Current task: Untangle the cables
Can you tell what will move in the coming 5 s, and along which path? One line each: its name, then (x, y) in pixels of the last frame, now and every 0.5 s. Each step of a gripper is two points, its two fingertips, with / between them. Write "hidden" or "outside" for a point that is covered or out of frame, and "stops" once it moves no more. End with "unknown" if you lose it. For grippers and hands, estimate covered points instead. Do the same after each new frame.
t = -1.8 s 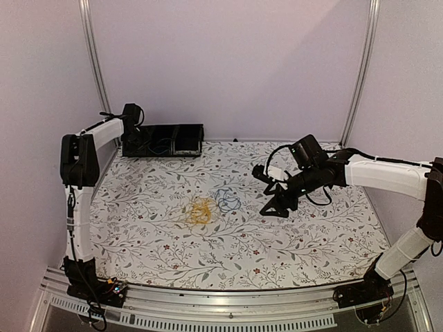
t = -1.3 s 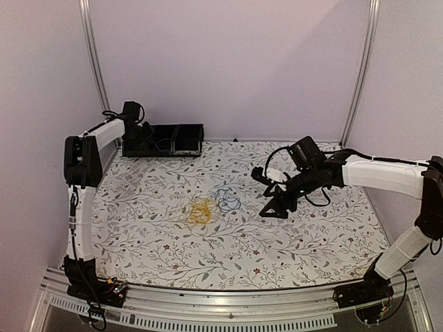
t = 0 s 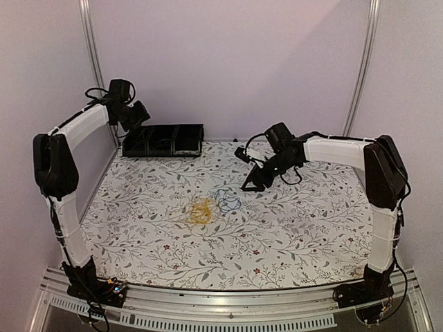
blue cable: (227, 201) (227, 201) (227, 201) (227, 201) (227, 202) (224, 196) (218, 171) (199, 108) (160, 72) (162, 75) (162, 81)
yellow cable: (201, 212) (201, 212) (201, 212) (201, 212) (201, 212) (201, 212) (205, 211) (212, 208) stops
yellow cable: (201, 210) (201, 210) (201, 210) (201, 210) (201, 210) (201, 210) (206, 209) (213, 206) stops
thin pale yellow cable: (199, 213) (199, 213) (199, 213) (199, 213) (199, 213) (199, 213) (203, 212) (210, 208) stops
robot's left gripper: (142, 124)/(150, 117) (170, 156)/(180, 153) (216, 184)/(223, 184) (214, 187)/(220, 187) (216, 190)/(220, 191) (217, 193)/(217, 193) (193, 129)/(193, 129) (178, 58)/(178, 58) (134, 4)/(134, 4) (135, 32)/(135, 32) (150, 54)/(150, 54)
robot's right gripper: (243, 189)/(249, 180) (234, 188)/(239, 182) (231, 196)/(237, 191) (234, 204)/(239, 201) (234, 204)/(239, 201) (234, 204)/(238, 201) (237, 203)/(238, 202) (235, 200)/(239, 197) (236, 200)/(241, 196) (245, 187)/(250, 179) (253, 193)/(257, 184)

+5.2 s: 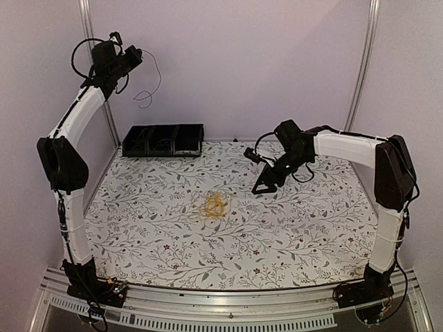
blue cable: (149, 84) (159, 121) (161, 132) (163, 140) (163, 143) (163, 144) (163, 144) (163, 144) (163, 144) (163, 144) hidden
yellow cable: (213, 207) (213, 207) (213, 207) (213, 207) (213, 207) (213, 207) (213, 207) (213, 207) (213, 207) (214, 204) (217, 194)
robot's left gripper: (140, 52)/(140, 52) (145, 72)/(145, 72) (144, 89)/(144, 89) (154, 114)/(154, 114) (156, 125)/(156, 125) (158, 133)/(164, 131) (144, 110)/(154, 105) (181, 179)/(190, 178) (176, 207)/(186, 203) (187, 207)/(187, 207) (197, 160)/(197, 160)
robot's right gripper: (254, 192)/(259, 183) (254, 194)/(259, 185) (254, 198)/(260, 189) (260, 209)/(265, 201) (261, 212)/(266, 204) (261, 211)/(266, 204) (256, 196)/(261, 188) (242, 184)/(247, 177) (238, 194)/(242, 187) (232, 200)/(236, 191) (207, 177)/(212, 160)

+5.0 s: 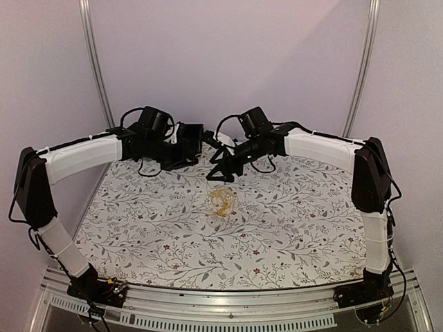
yellow cable: (217, 195) (207, 174) (176, 101) (142, 103) (176, 99) (196, 87) (197, 100) (198, 96) (168, 82) (128, 92) (176, 96)
yellow cable: (222, 201) (214, 203) (198, 198) (156, 216) (179, 203) (211, 169) (199, 198) (201, 199) (203, 195) (199, 204) (197, 205)
thin pale yellow cable: (220, 206) (214, 206) (198, 202) (152, 218) (178, 205) (210, 173) (197, 200) (200, 200) (201, 199) (195, 208) (193, 209)
robot's left gripper: (197, 162)/(197, 162) (188, 114)/(188, 114) (148, 15)/(148, 15) outside (162, 18)/(162, 18) (167, 17)/(167, 17) (182, 28)/(182, 28) (186, 27)/(186, 27) outside outside outside
robot's right gripper: (208, 178)/(212, 162) (196, 171)/(200, 160) (198, 203)/(201, 199) (211, 199)/(216, 192) (190, 144)/(188, 125) (182, 144)/(189, 134) (204, 163)/(210, 147) (192, 145)/(199, 135) (196, 177)/(197, 175) (218, 195)/(219, 194) (222, 172)/(227, 164)

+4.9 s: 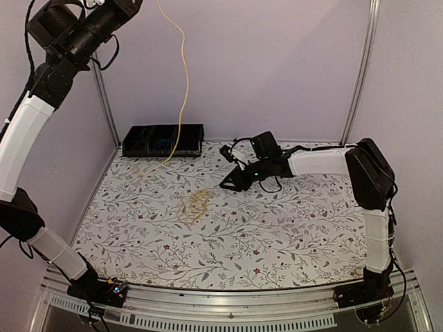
yellow cable: (174, 104) (181, 76) (199, 70) (177, 83) (183, 99) (183, 111) (184, 132) (185, 141) (184, 145) (183, 147) (181, 150)
robot's left gripper: outside (172, 8)/(172, 8) (171, 13)/(171, 13) (156, 16)/(156, 16) (169, 54)/(169, 54) (167, 55)/(167, 55) (173, 95)/(173, 95) (180, 108)/(180, 108) (175, 121)/(175, 121) (176, 120)/(176, 120) (175, 127)/(184, 126)
robot's right gripper: (221, 186)/(226, 181) (244, 174)/(249, 163) (258, 188)/(262, 176) (261, 196)/(266, 183) (262, 200)/(267, 187) (263, 202)/(268, 189) (267, 211)/(272, 198) (268, 212)/(273, 199) (270, 213)/(274, 199) (271, 217)/(275, 204) (271, 217)/(275, 203)

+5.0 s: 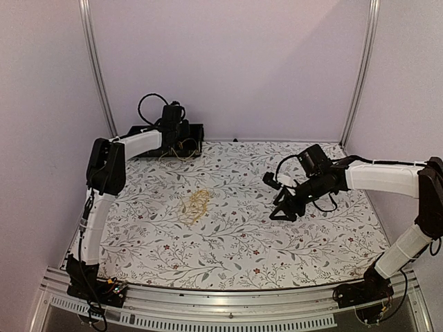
yellow cable: (181, 150) (181, 150) (181, 150) (182, 150) (184, 148) (188, 141) stops
robot's left gripper: (176, 127)/(184, 126) (152, 121)/(163, 116) (162, 143)/(172, 136) (166, 148)/(173, 141) (172, 146)/(172, 146) (184, 112)/(184, 112) (183, 136)/(183, 136) (176, 134)/(183, 129) (163, 139)/(173, 136) (155, 177)/(164, 174) (165, 185)/(174, 182)
robot's right gripper: (271, 217)/(275, 204) (264, 209)/(268, 196) (264, 214)/(268, 202) (266, 218)/(270, 206) (266, 218)/(270, 206) (267, 220)/(270, 208) (269, 225)/(273, 212) (267, 219)/(271, 207) (234, 184)/(237, 175) (208, 193)/(210, 184) (211, 198)/(211, 197)

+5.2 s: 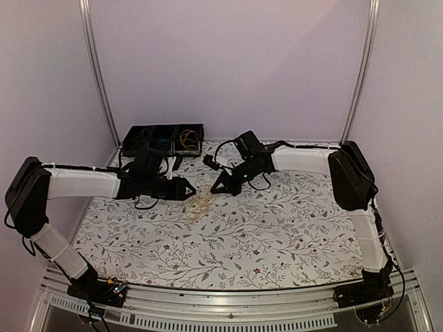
yellow cable: (199, 203) (212, 190) (221, 151) (230, 109) (235, 104) (267, 122) (300, 148) (300, 165) (253, 141) (236, 135) (240, 135)
thin pale yellow cable: (195, 208) (207, 203) (207, 199) (202, 196) (199, 196) (192, 192) (184, 214) (178, 208) (178, 204) stops
robot's left gripper: (185, 192)/(195, 192) (215, 193)/(220, 193) (213, 192)/(219, 191) (206, 192)/(215, 190) (199, 194)/(215, 194) (191, 167)/(206, 178) (172, 166)/(187, 187) (170, 148)/(177, 154) (185, 136)/(198, 149) (220, 137)/(228, 147) (236, 138)/(239, 140)
robot's right gripper: (213, 191)/(213, 191) (218, 182)/(218, 182) (240, 92)/(240, 92) (257, 30)/(258, 29) (273, 1)/(274, 1) (292, 73)/(293, 73) (318, 103)/(318, 103) (298, 135)/(298, 134) (260, 113)/(261, 112) (240, 96)/(241, 95) (239, 97)/(239, 97)

